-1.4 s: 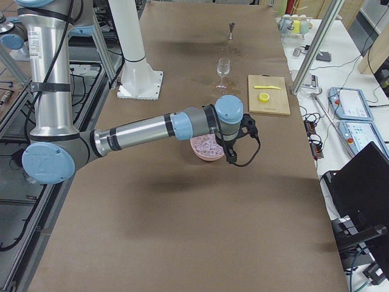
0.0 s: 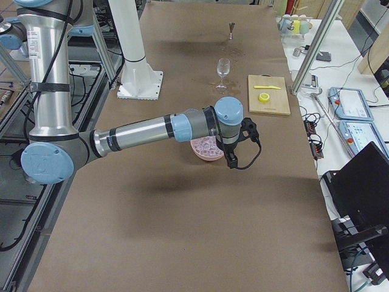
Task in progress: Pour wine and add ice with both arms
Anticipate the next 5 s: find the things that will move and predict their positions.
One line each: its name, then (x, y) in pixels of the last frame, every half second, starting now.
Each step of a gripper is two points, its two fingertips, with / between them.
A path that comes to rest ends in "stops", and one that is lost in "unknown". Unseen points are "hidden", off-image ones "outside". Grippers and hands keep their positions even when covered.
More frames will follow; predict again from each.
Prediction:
robot's left gripper: outside/(216, 4) (221, 3)/(217, 7) (223, 6)/(219, 10) (224, 10)/(221, 15) (224, 19)/(222, 25) (227, 24)/(225, 30) (229, 26)/(229, 32) (230, 30)/(229, 36) (231, 31)/(231, 37) stops

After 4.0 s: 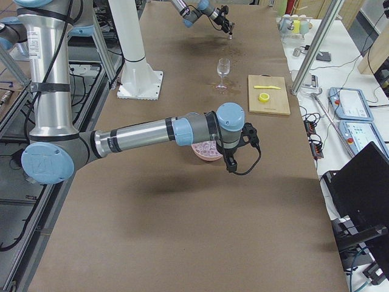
steel jigger: (231, 31) (231, 31) (231, 31) (232, 31) (234, 28) (236, 26) (232, 34) (228, 41) (227, 46) stops
robot's left gripper: (231, 31)/(231, 37) (232, 32)/(232, 38) (233, 33)/(232, 38) (234, 35)/(234, 36) (239, 31)/(239, 32) (239, 31)/(238, 32) (237, 40)/(236, 42) (232, 46)/(230, 49) (230, 50)/(228, 54) stops

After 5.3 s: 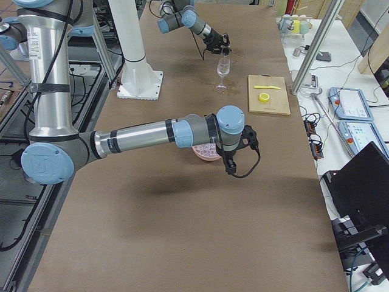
steel jigger: (226, 49) (224, 49) (223, 48) (224, 46) (224, 42) (224, 36) (223, 31) stops
robot's left gripper: (231, 52)/(228, 55) (230, 51)/(227, 53) (229, 48)/(226, 51) (229, 47)/(226, 49) (231, 40)/(229, 43) (227, 35)/(226, 38) (226, 35)/(225, 36) (225, 33)/(224, 34) (225, 31)/(223, 34) (222, 28)/(220, 32) (221, 22)/(218, 26)

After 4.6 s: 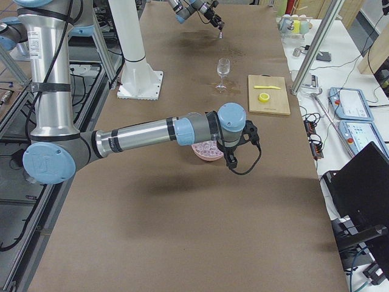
clear ice cube: (213, 148) (213, 148) (213, 148) (213, 148) (213, 148) (213, 148) (213, 148) (213, 148) (214, 145) (217, 133) (219, 120)
robot's left gripper: (222, 27)/(219, 31) (222, 20)/(220, 23) (226, 7)/(226, 9) (224, 3)/(223, 7) stops
robot's right gripper: (222, 145)/(230, 164) (222, 146)/(230, 165) (222, 144)/(230, 163) (224, 140)/(234, 158) (220, 129)/(229, 146) (215, 128)/(223, 143) (208, 134)/(215, 146) (206, 138)/(212, 148) (207, 138)/(212, 147) (208, 140)/(212, 146) (211, 134)/(213, 137)

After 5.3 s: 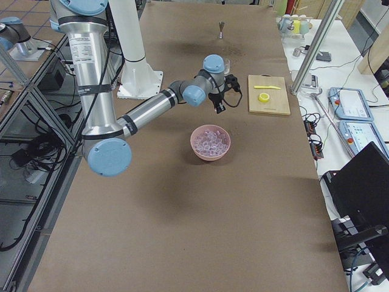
clear ice cube: (221, 113) (221, 82) (222, 63) (223, 60) (223, 66) (223, 72) hidden hidden (223, 72) stops
robot's right gripper: (217, 110)/(219, 114) (219, 74)/(220, 78) (223, 57)/(224, 60) (224, 52)/(224, 58) (224, 50)/(225, 62) (227, 71)/(230, 83) (232, 113)/(238, 127) (236, 152)/(244, 170) (237, 162)/(245, 181) (234, 160)/(242, 180) (234, 155)/(243, 174)

